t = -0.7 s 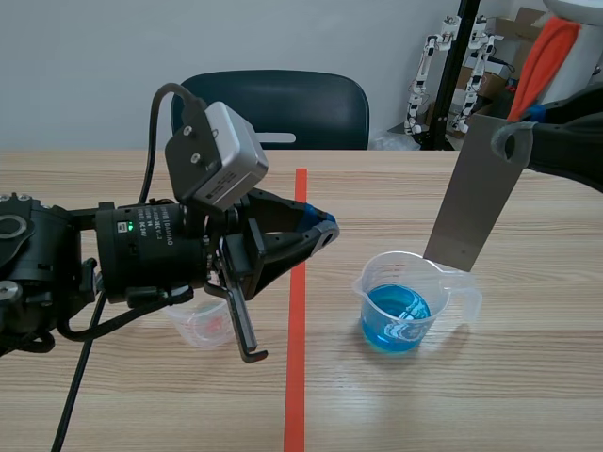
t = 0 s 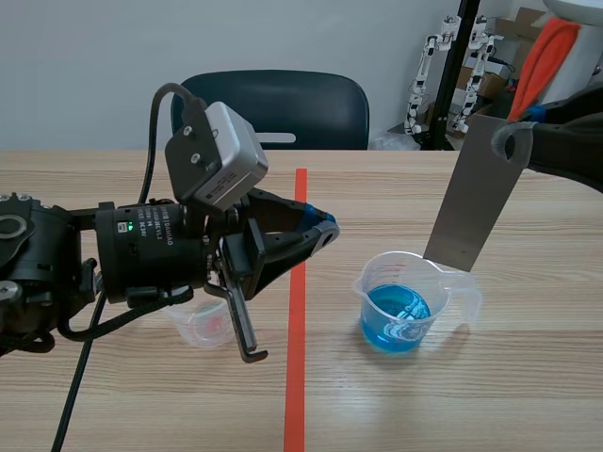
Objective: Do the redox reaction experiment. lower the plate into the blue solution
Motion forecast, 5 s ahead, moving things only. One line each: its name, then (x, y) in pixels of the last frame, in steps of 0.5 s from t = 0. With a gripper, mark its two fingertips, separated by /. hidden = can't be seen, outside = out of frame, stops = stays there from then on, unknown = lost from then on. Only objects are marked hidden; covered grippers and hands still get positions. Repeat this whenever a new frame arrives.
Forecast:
metal plate with red loop: (478, 186) (477, 186) (474, 188) (462, 194) (445, 202) (434, 217) (420, 229) (413, 241) (415, 272) (412, 282) (413, 282)
robot's left gripper: (325, 217)/(325, 217) (324, 218)/(324, 218) (324, 218)/(324, 218) (309, 230)/(309, 230) (181, 263)/(181, 263) (59, 327)/(128, 397) (52, 382)/(143, 446) outside outside outside outside
robot's right gripper: (507, 136)/(507, 135) (507, 136)/(507, 135) (503, 136)/(503, 135) (489, 143)/(489, 142) (469, 157)/(469, 156) (456, 172)/(457, 171) (437, 187)/(437, 186) (426, 198)/(426, 197) (425, 240)/(425, 239) (422, 247)/(423, 246) (423, 247)/(424, 246)

